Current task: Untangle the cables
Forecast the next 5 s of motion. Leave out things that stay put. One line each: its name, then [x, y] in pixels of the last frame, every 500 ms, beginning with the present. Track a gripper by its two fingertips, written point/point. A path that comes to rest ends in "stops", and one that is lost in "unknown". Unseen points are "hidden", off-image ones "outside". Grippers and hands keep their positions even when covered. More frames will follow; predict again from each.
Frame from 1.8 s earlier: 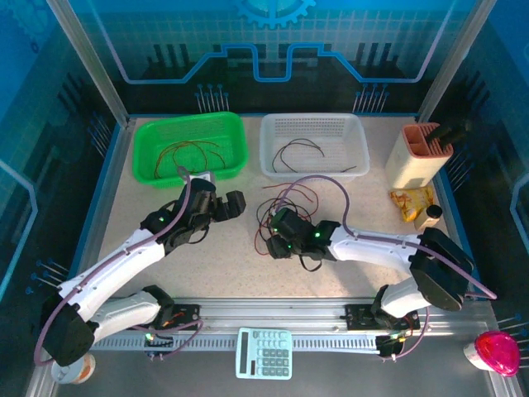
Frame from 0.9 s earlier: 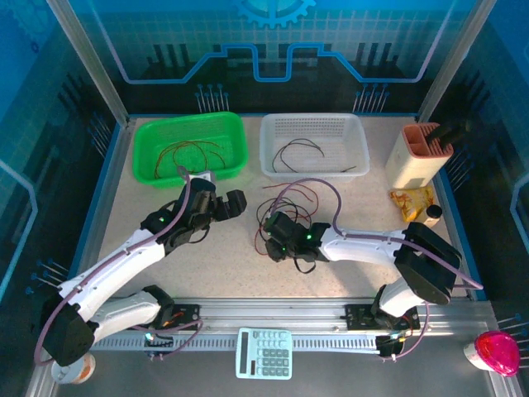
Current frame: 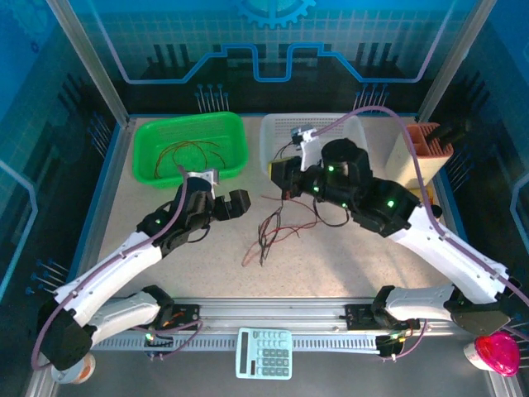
black cable: [273, 219] [273, 190] [299, 137] [325, 119] [305, 121] [331, 113] [319, 132] [306, 151] stops
black cable: [269, 233] [279, 255] [291, 230] [305, 232] stops
black cable: [268, 237] [274, 281] [278, 267] [283, 266] stops
red cable: [273, 239] [284, 285] [286, 275] stops
red cable: [288, 219] [294, 261] [295, 255] stops
robot's left gripper: [219, 201]/[246, 197] [223, 194]/[247, 192] [224, 195]/[248, 192] [224, 195]/[249, 194] [225, 196]/[250, 194] [226, 194]/[252, 193] [228, 194]/[254, 192] [227, 193]/[252, 191] stops
robot's right gripper: [269, 166]/[270, 165] [280, 112]/[280, 112] [302, 40]/[302, 40] outside outside outside [299, 86]/[300, 86] [294, 122]/[295, 122] [291, 123]/[311, 125] [321, 156]/[341, 160] [324, 186]/[339, 189]

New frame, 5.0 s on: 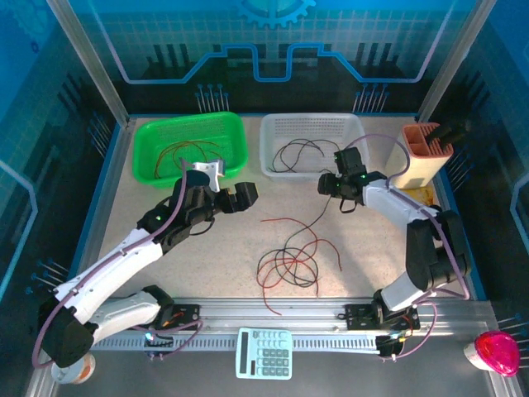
black cable: [307, 233] [306, 208] [304, 183] [308, 120] [314, 107] [314, 103] [310, 106] [302, 144] [302, 149] [306, 148] [309, 147]
black cable: [287, 266] [291, 246] [295, 225] [292, 197] [288, 196] [284, 198] [280, 204] stops
red cable: [286, 275] [289, 257] [293, 240] [293, 212] [292, 212] [292, 214] stops
red cable: [296, 253] [300, 237] [304, 221] [305, 198] [303, 198] [303, 200] [305, 205] stops
robot's left gripper: [230, 190]/[255, 188] [230, 190]/[255, 188] [233, 189]/[257, 187] [241, 183]/[265, 182] [242, 184]/[266, 183] [242, 183]/[266, 183] [243, 183]/[267, 183] [242, 182]/[266, 182] [242, 182]/[266, 182] [241, 182]/[265, 182] [236, 182]/[262, 181]
robot's right gripper: [324, 186]/[339, 189] [327, 185]/[328, 185] [321, 119]/[322, 119] [315, 66]/[315, 66] [330, 39]/[331, 39] outside [328, 51]/[329, 52] [306, 122]/[307, 122] [315, 150]/[316, 150] [308, 145]/[327, 148] [297, 171]/[316, 171]

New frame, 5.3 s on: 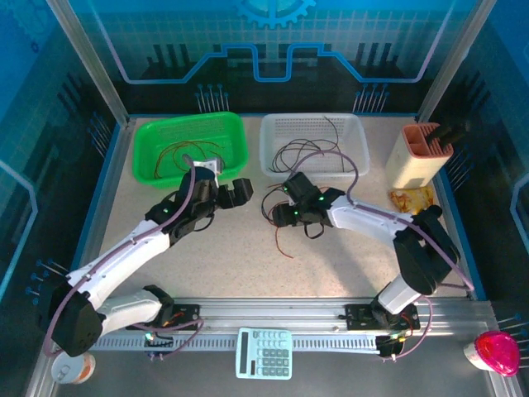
black cable: [280, 204] [280, 204] [280, 204] [278, 203] [279, 203] [279, 203] [279, 204] [282, 210] [300, 235] [310, 249] [309, 247]
red cable: [293, 217] [293, 217] [292, 215] [290, 214] [290, 214] [290, 214] [291, 215] [294, 213] [301, 197] [281, 160] [217, 99]
robot's left gripper: [221, 189]/[248, 185] [216, 192]/[242, 187] [217, 193]/[243, 187] [219, 192]/[244, 187] [244, 209]/[266, 210] [270, 209]/[286, 214] [282, 211]/[292, 216] [286, 217]/[287, 217] [297, 182]/[297, 183] [279, 162]/[280, 162] [195, 87]/[195, 87]
robot's right gripper: [279, 218]/[295, 215] [276, 223]/[290, 222] [282, 214]/[293, 215] [288, 213]/[289, 213] [292, 201]/[307, 203] [318, 217]/[334, 220] [320, 218]/[337, 221] [322, 216]/[340, 220] [320, 216]/[337, 220] [320, 213]/[337, 217] [321, 211]/[339, 215]

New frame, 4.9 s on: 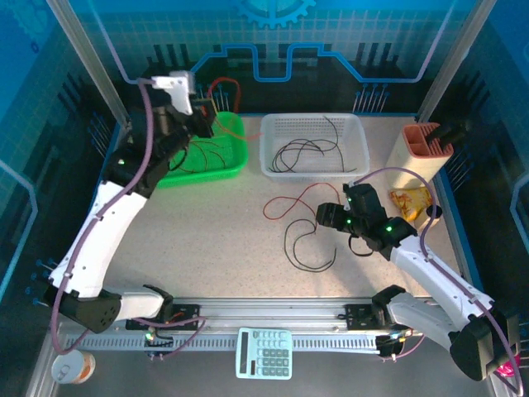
black cable: [309, 247] [309, 247] [309, 247] [309, 247] [309, 247] [309, 247] [309, 247] [303, 244] [288, 189] [284, 137] [301, 141]
red cable: [231, 108] [185, 103] [187, 131] [188, 143] [189, 148] stops
robot's left gripper: [211, 103]/[211, 103] [165, 96]/[165, 96] [173, 123]/[173, 123] [182, 146]/[186, 145] [159, 134]/[187, 126] [174, 143]/[202, 132] [184, 164]/[211, 154] [189, 164]/[216, 155] [187, 161]/[214, 152] [189, 160]/[216, 152] [204, 159]/[231, 154]
robot's right gripper: [321, 212]/[339, 216] [322, 205]/[341, 209] [326, 206]/[345, 211] [327, 205]/[345, 210] [315, 220]/[335, 221] [301, 239]/[320, 238] [293, 235]/[311, 238] [299, 235]/[299, 235] [278, 173]/[278, 173] [310, 103]/[310, 103] [300, 133]/[300, 133]

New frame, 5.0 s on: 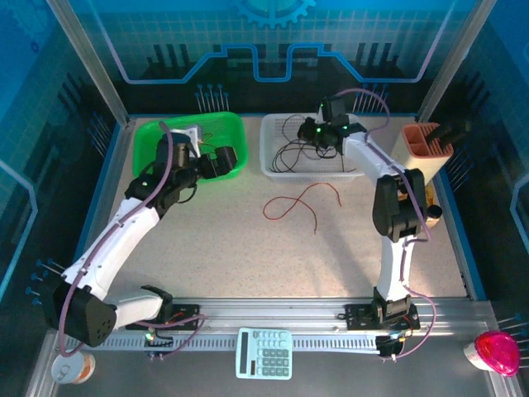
black cable: [301, 141] [303, 150] [304, 156] stops
red cable: [303, 205] [303, 205] [303, 205] [303, 205] [303, 203] [297, 193] [269, 164] [217, 118] [198, 119] [201, 152] [201, 153]
robot's left gripper: [204, 160]/[231, 154] [237, 178]/[266, 183] [245, 196]/[269, 205] [255, 199]/[271, 206] [261, 202]/[270, 206] [262, 206]/[262, 206] [242, 133]/[242, 133] [179, 86]/[180, 86] [180, 135]/[180, 135] [155, 151]/[176, 148] [143, 132]/[175, 126]
robot's right gripper: [300, 134]/[300, 134] [298, 146]/[313, 152] [312, 121]/[331, 129] [313, 184]/[332, 189] [326, 197]/[346, 201] [327, 194]/[347, 198] [318, 185]/[338, 188] [305, 180]/[326, 181] [305, 180]/[326, 181] [312, 183]/[335, 184] [328, 188]/[359, 189]

